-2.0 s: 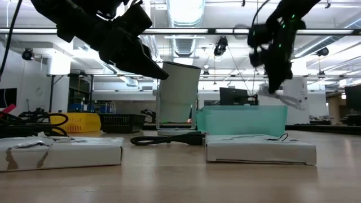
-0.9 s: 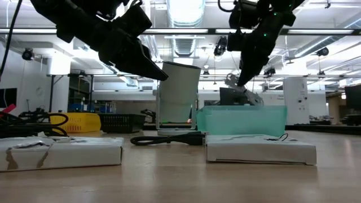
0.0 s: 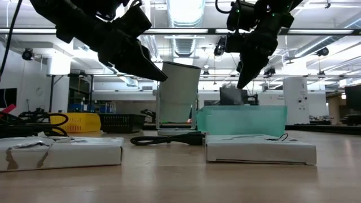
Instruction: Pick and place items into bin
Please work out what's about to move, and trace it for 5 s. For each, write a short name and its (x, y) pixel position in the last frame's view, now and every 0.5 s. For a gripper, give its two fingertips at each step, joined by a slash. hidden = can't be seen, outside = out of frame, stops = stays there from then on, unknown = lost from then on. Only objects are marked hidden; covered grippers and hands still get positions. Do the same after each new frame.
small black cable: (169, 139) (169, 139) (169, 139) (169, 139) (169, 139) (169, 139) (169, 139) (169, 139) (170, 139) (174, 126) (193, 75)
robot's left gripper: (166, 78)/(163, 78) (166, 77)/(163, 78) (165, 78)/(163, 78) (165, 78)/(163, 78) (168, 74)/(166, 73) (168, 68)/(163, 64) (165, 77)/(158, 68) (153, 122)/(150, 122) (153, 139)/(152, 142) (154, 126)/(154, 126) (192, 41)/(192, 41)
robot's right gripper: (239, 87)/(239, 88) (228, 63)/(226, 66) (235, 52)/(233, 54) (262, 38)/(260, 39) (273, 20)/(271, 21) (278, 13)/(276, 14) (277, 17)/(275, 19) (277, 19)/(274, 21) (276, 22)/(274, 23) (276, 23)/(274, 24) (276, 29)/(273, 31)

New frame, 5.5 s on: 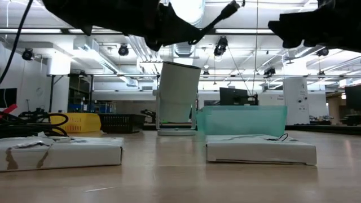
small black cable: (212, 24) (214, 30) (214, 30) (214, 30) (214, 29) (221, 50) (228, 68) (233, 74) hidden hidden hidden
robot's left gripper: (199, 36)/(199, 36) (201, 40)/(201, 40) (200, 40)/(200, 40) (200, 41)/(200, 41) (200, 41)/(200, 41) (198, 45)/(200, 42) (196, 41)/(200, 36) (196, 41)/(200, 36) (196, 41)/(199, 36) (190, 56)/(193, 51) (111, 85)/(111, 69)
robot's right gripper: (277, 19)/(266, 25) (255, 8)/(244, 17) (230, 16)/(220, 24) (227, 14)/(219, 22) (224, 19)/(222, 20) (221, 34)/(220, 34) (233, 64)/(234, 64) (235, 66)/(236, 65) (230, 67)/(234, 65) (251, 28)/(244, 31) (264, 24)/(257, 27)

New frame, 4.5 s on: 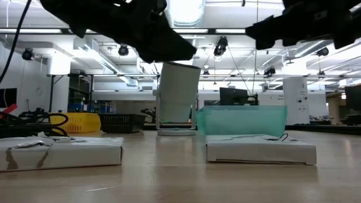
black cable bundle with red strap: (24, 127) (24, 127) (24, 127) (24, 127) (22, 127) (24, 118) (94, 82) (161, 52) (180, 43) (187, 42) (191, 41)
robot's left gripper: (190, 56)/(193, 51) (111, 85)/(111, 69) (11, 93)/(22, 77) outside/(3, 122) outside outside (102, 89)/(100, 88) (169, 54)/(169, 54) (189, 40)/(189, 40) (194, 42)/(194, 41) (201, 39)/(201, 39)
robot's right gripper: (251, 28)/(244, 31) (264, 24)/(257, 27) (261, 25)/(256, 27) (261, 25)/(256, 26) (261, 25)/(256, 26) (261, 25)/(256, 26) (260, 32)/(256, 34) (249, 27)/(238, 31) (219, 17)/(207, 27) (210, 11)/(200, 20) (205, 2)/(200, 8)

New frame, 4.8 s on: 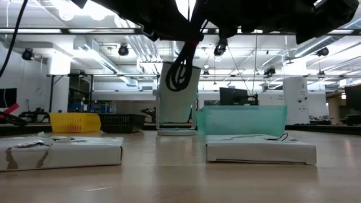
black cable bundle with red strap: (190, 41) (193, 41) (201, 44) (219, 50) (232, 63) (232, 78) (231, 83) (230, 88) hidden hidden hidden
robot's left gripper: (199, 40)/(199, 39) (201, 39)/(202, 38) (193, 41)/(197, 38) (168, 48)/(169, 39) (165, 54)/(165, 45) (164, 55)/(164, 47) (164, 55)/(164, 47) (164, 55)/(164, 47) (163, 56)/(163, 49) (149, 70)/(147, 61) (141, 76)/(137, 65)
robot's right gripper: (207, 3)/(200, 11) (202, 2)/(200, 4) (199, 20)/(199, 20) (220, 27)/(220, 27) (226, 51)/(226, 51) (222, 60)/(224, 60) (222, 63)/(226, 62) (224, 67)/(230, 67) (231, 68)/(237, 68) (241, 83)/(246, 82) (228, 85)/(232, 84)

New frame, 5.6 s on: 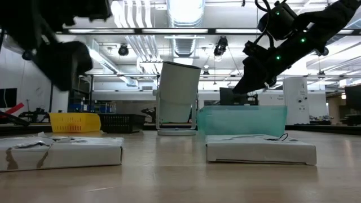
torn white cardboard box: (59, 153) (59, 153) (58, 153) (53, 155) (46, 157) (34, 160) (24, 161) (24, 162) (24, 162) (26, 162) (21, 163)
robot's left gripper: (72, 87)/(43, 49) (51, 128)/(39, 117) (63, 133)/(48, 130) (47, 143)/(20, 140) (46, 137)/(17, 134) (21, 158)/outside (18, 137)/outside (24, 137)/outside (9, 155)/outside outside outside

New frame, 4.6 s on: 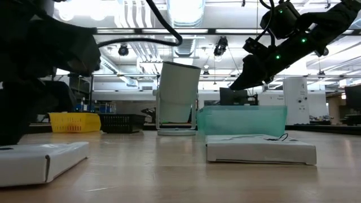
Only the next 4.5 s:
torn white cardboard box: (26, 162) (20, 163) (20, 157) (29, 144) (37, 145) (41, 146) (41, 148) (38, 149) (35, 149) (32, 149)
robot's left gripper: outside outside outside (15, 120)/(14, 120) (26, 132)/(26, 132) (36, 123)/(30, 121) (38, 130)/(20, 128) (30, 153)/(9, 154) (2, 155)/outside (10, 143)/(1, 143)

